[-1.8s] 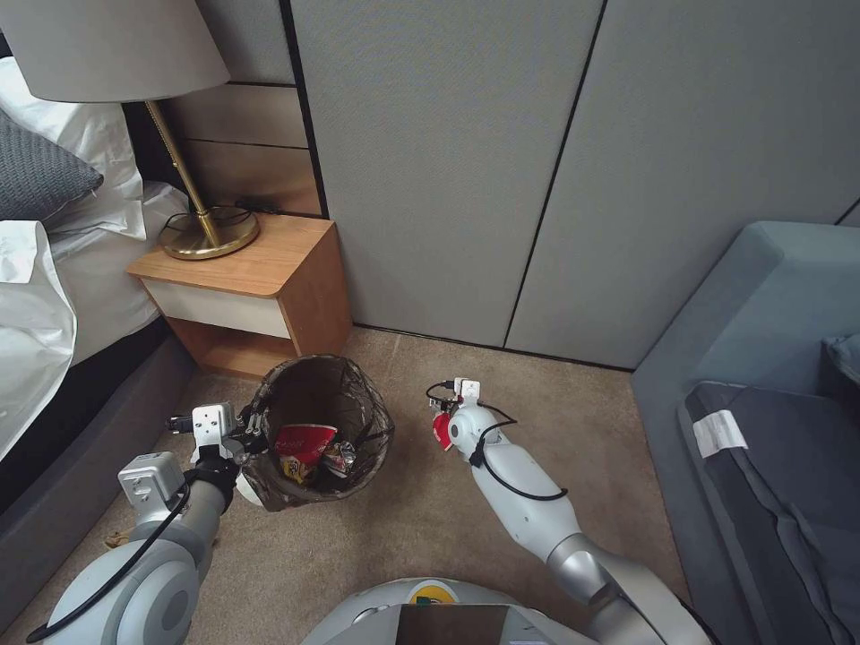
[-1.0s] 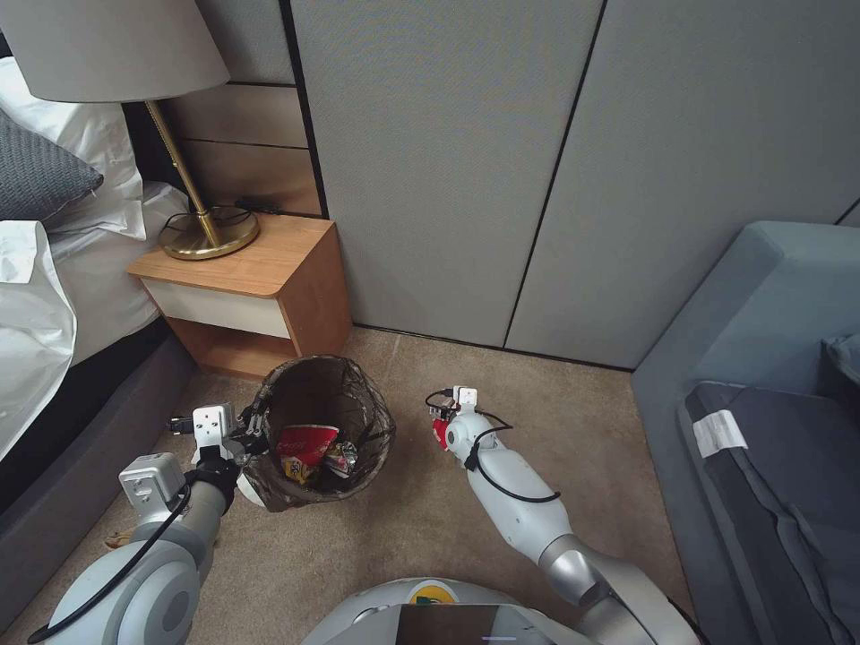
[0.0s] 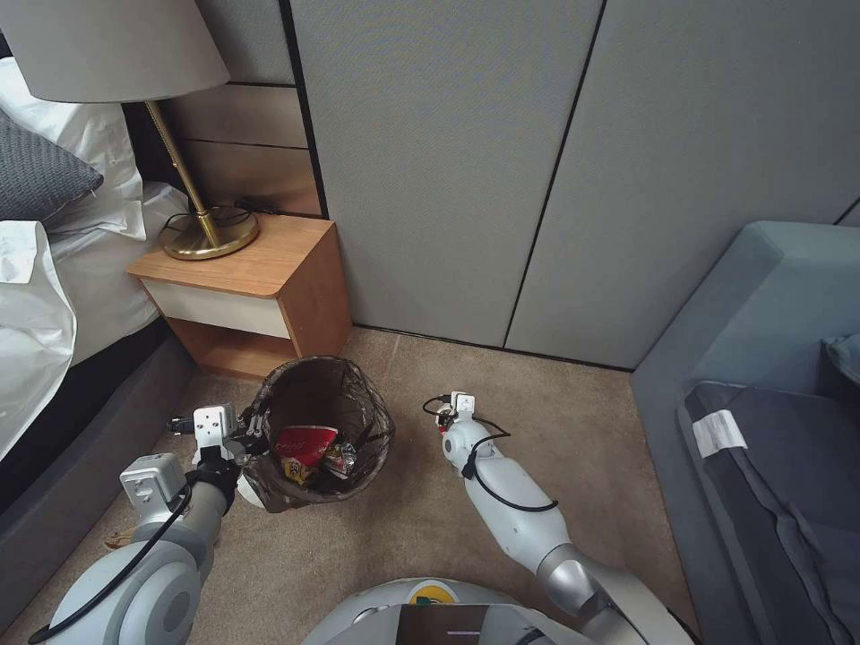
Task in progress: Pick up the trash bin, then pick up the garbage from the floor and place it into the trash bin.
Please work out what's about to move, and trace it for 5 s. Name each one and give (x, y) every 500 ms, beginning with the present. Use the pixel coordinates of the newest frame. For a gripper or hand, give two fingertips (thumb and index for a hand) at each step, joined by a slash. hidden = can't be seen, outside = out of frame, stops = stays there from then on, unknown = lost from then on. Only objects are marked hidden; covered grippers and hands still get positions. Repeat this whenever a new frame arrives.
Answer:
red and white paper wrapper: (449, 429) (472, 401) (463, 358) (437, 323) (381, 343) (346, 374) (342, 397) (345, 416) (348, 435) (350, 447) (351, 448)
robot's right gripper: (450, 411)/(448, 411) (469, 395)/(469, 395) (479, 333)/(479, 333) (437, 311)/(437, 311) (377, 336)/(377, 337) (337, 373)/(337, 374) (348, 385)/(336, 392) (363, 386)/(319, 413) (398, 356)/(349, 379) (533, 305)/(478, 318) (614, 333)/(550, 334)

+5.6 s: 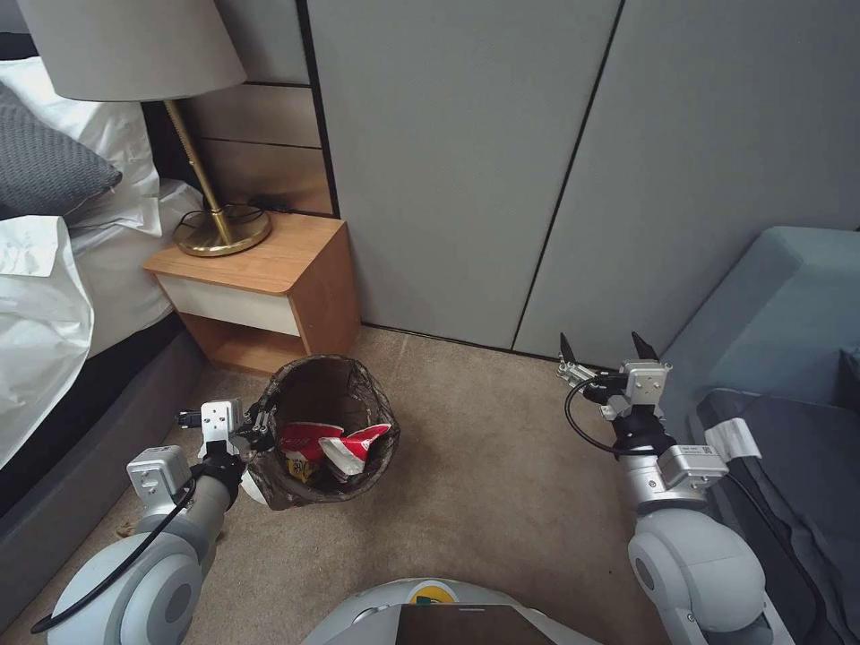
brown paper bag: (161, 532) (198, 509) hidden hidden hidden hidden hidden (400, 413) (418, 412) (440, 411) (440, 411)
clear plastic bottle with green label: hidden hidden hidden hidden (188, 619) (216, 585) (243, 550) (271, 525) (298, 506) (320, 493) (321, 492)
robot's right gripper: (634, 336)/(565, 336) (633, 336)/(565, 336) (623, 334)/(557, 334) (622, 337)/(557, 337) (623, 339)/(558, 337) (625, 337)/(559, 334) (625, 335)/(560, 333) (624, 337)/(559, 334) (623, 337)/(558, 335) (623, 338)/(558, 335) (612, 335)/(551, 334)

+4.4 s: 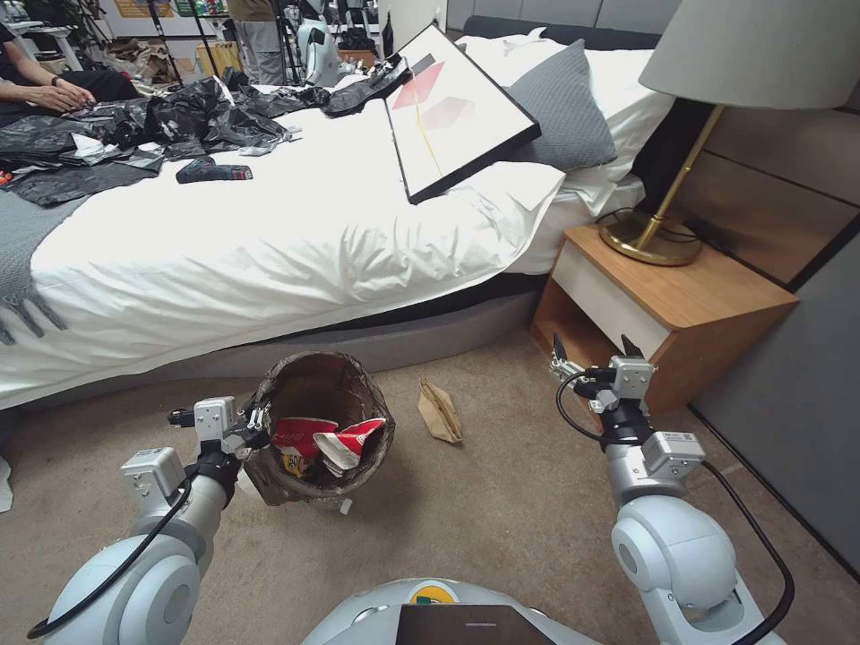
human hand on the left: (75, 98)/(81, 106) (68, 103)/(74, 110) (71, 102)/(78, 110) (119, 92)/(129, 97) (142, 84)/(155, 86) (128, 77)/(140, 80) (126, 79)/(138, 82) (127, 78)/(137, 79) (121, 46)/(130, 45) (117, 14)/(126, 13) (108, 38)/(117, 39)
human hand on the right: (82, 97)/(93, 101) (79, 99)/(89, 102) (82, 96)/(91, 100) (102, 90)/(112, 94) (110, 94)/(120, 95) (107, 92)/(118, 94) (103, 94)/(116, 95) (104, 94)/(116, 94) (105, 92)/(116, 92) (105, 89)/(116, 89) (107, 85)/(120, 87)
robot's left gripper: (268, 390)/(273, 389) (266, 389)/(271, 388) (255, 392)/(260, 391) (247, 392)/(252, 391) (245, 391)/(251, 390) (249, 390)/(255, 390) stops
robot's right gripper: (623, 338)/(558, 335) (619, 336)/(556, 334) (567, 342)/(518, 343) (523, 365)/(482, 372) (491, 378)/(454, 387) (462, 389)/(427, 399) (462, 399)/(427, 408) (466, 400)/(432, 411) (465, 406)/(432, 417) (462, 408)/(430, 420) (452, 411)/(436, 417)

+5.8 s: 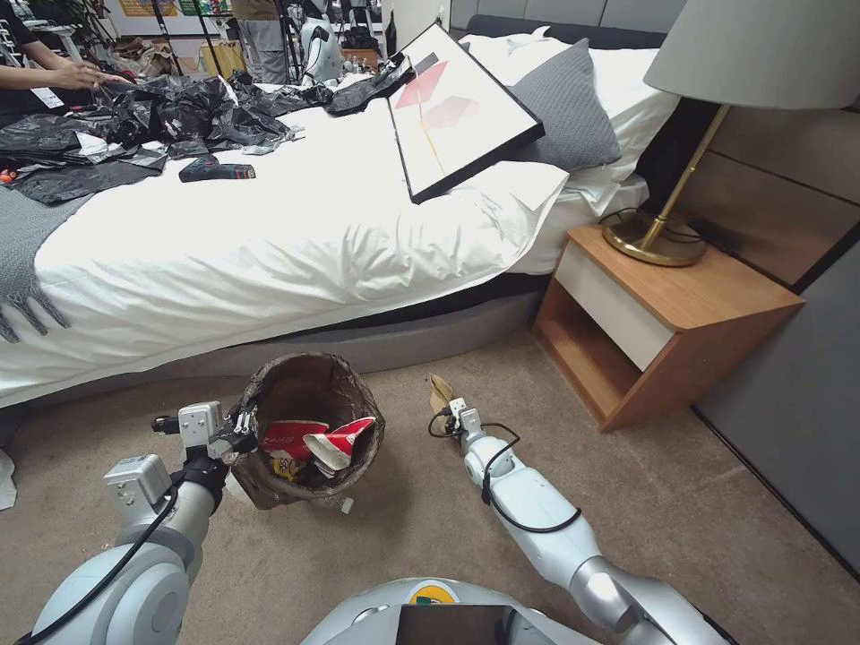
brown paper bag: (446, 407) (466, 343) (451, 289) (376, 300) (348, 341) (320, 382) (323, 389) (326, 397) (329, 404) stops
human hand on the left: (94, 77)/(102, 79) (93, 91)/(103, 112) (93, 86)/(101, 99) (93, 83)/(95, 91) (89, 93)/(95, 101) (86, 102)/(94, 110) (83, 97)/(90, 105) (80, 92)/(86, 100) (77, 87)/(82, 95) (81, 92)/(87, 100) (86, 93)/(92, 99)
human hand on the right: (110, 79)/(126, 82) (116, 77)/(130, 77) (116, 82)/(132, 87) (99, 81)/(112, 85) (101, 86)/(113, 91) (102, 91)/(114, 97) (97, 90)/(108, 95) (91, 88)/(103, 93) (86, 86)/(97, 91) (89, 86)/(98, 92) (93, 83)/(102, 89)
robot's right gripper: (449, 409)/(449, 409) (473, 350)/(473, 350) (463, 298)/(463, 298) (390, 316)/(390, 316) (347, 376)/(347, 376) (341, 389)/(340, 390) (342, 380)/(319, 405) (357, 368)/(313, 414) (404, 331)/(356, 369) (522, 294)/(468, 310) (608, 325)/(544, 331)

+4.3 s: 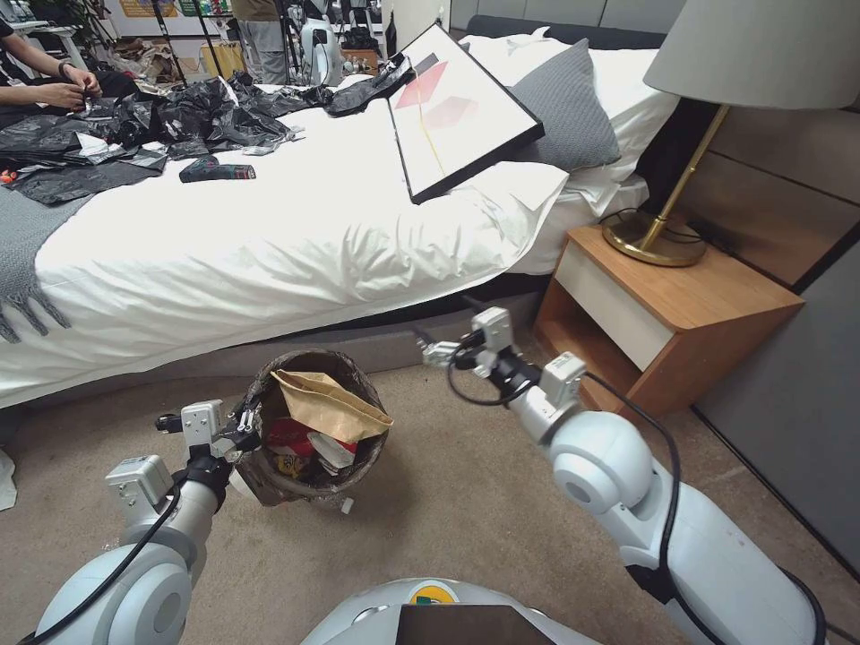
trash bin with dark liner: (308, 426) (305, 430) (305, 428) (305, 415) (307, 411) (307, 412) (305, 413) (303, 413) (300, 412) (295, 412) (292, 413)
red and white paper wrapper: (336, 445) (331, 447) (329, 447) (329, 437) (330, 433) (329, 434) (328, 434) (326, 433) (324, 432) stops
brown paper bag: (332, 406) (327, 410) (327, 408) (324, 396) (326, 393) (325, 395) (324, 395) (321, 394) (319, 393) (314, 394) (312, 395)
clear plastic bottle with green label: (321, 492) (321, 492) (321, 492) (332, 486) (352, 478) (376, 470) (404, 467) (433, 465) (453, 467) stops
human hand on the left: (79, 91)/(85, 99) (83, 94)/(90, 101) (89, 92)/(94, 97) (127, 96)/(133, 101) (178, 91)/(183, 98) (231, 86)/(236, 93) (293, 82)/(298, 90) (356, 80)/(361, 88) (399, 79)/(403, 87) (412, 79)/(416, 87) (413, 79)/(417, 87)
human hand on the right: (87, 86)/(97, 93) (91, 86)/(101, 91) (95, 79)/(104, 85) (132, 80)/(140, 85) (188, 82)/(196, 87) (253, 77)/(261, 80) (315, 74)/(323, 77) (376, 71)/(383, 75) (415, 70)/(422, 76) (428, 73)/(434, 79) (430, 73)/(436, 78)
robot's left gripper: (258, 391)/(263, 390) (252, 394)/(258, 393) (254, 392)/(260, 392) (251, 380)/(256, 379) (251, 376)/(256, 376) (252, 378)/(258, 377) (250, 379)/(255, 378) (247, 378)/(252, 377) (244, 376)/(249, 375) (241, 379)/(246, 378) (236, 379)/(241, 378)
robot's right gripper: (472, 298)/(422, 322) (584, 304)/(523, 314) (618, 335)/(552, 339) (613, 338)/(549, 340) (613, 345)/(549, 347) (611, 348)/(548, 349) (607, 345)/(545, 347) (604, 348)/(542, 349) (593, 347)/(532, 350) (530, 359)/(482, 370) (497, 414)/(456, 423)

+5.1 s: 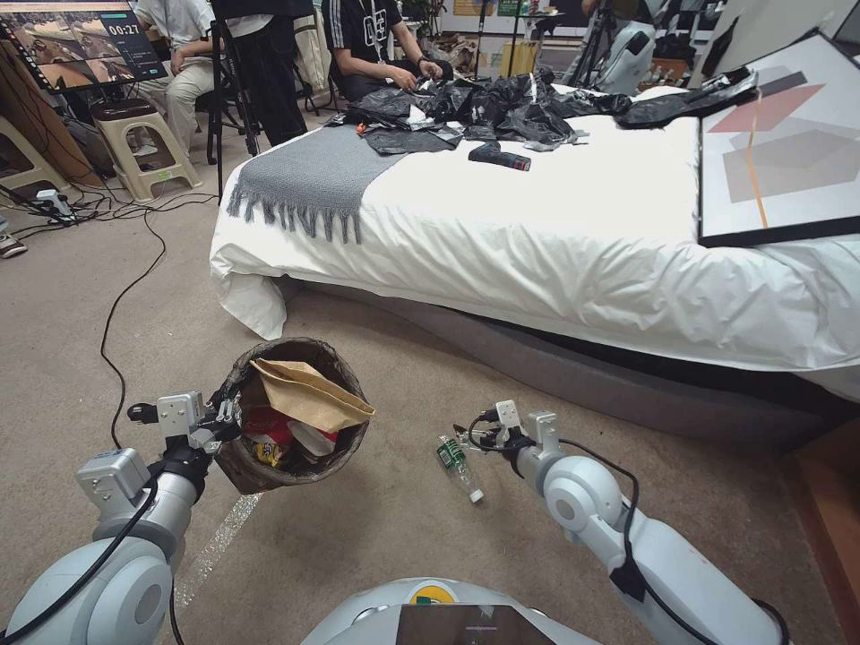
clear plastic bottle with green label: (458, 468) (458, 468) (458, 468) (458, 468) (458, 468) (458, 468) (458, 466) (464, 453) (473, 378) (442, 333) (370, 345)
human hand on the left: (413, 79)/(417, 87) (411, 78)/(415, 86) (412, 78)/(416, 86) (410, 77)/(414, 85) (409, 78)/(413, 86) (415, 86)/(423, 90) (410, 85)/(418, 90) (443, 74)/(453, 78) (451, 59)/(458, 65) (457, 18)/(465, 21) (453, 29)/(460, 32)
human hand on the right: (430, 73)/(437, 78) (429, 75)/(435, 81) (427, 76)/(433, 82) (423, 75)/(430, 81) (422, 76)/(429, 82) (438, 79)/(449, 83) (441, 79)/(451, 82) (441, 73)/(450, 77) (441, 72)/(449, 75) (447, 68)/(456, 69) (449, 65)/(459, 66)
robot's right gripper: (495, 420)/(454, 428) (489, 439)/(451, 446) (470, 451)/(432, 460) (464, 455)/(427, 462) (466, 453)/(429, 460) (471, 453)/(436, 460) (459, 456)/(443, 459) (462, 440)/(452, 442) (481, 362)/(469, 365) (445, 311)/(433, 316) (363, 323)/(349, 332)

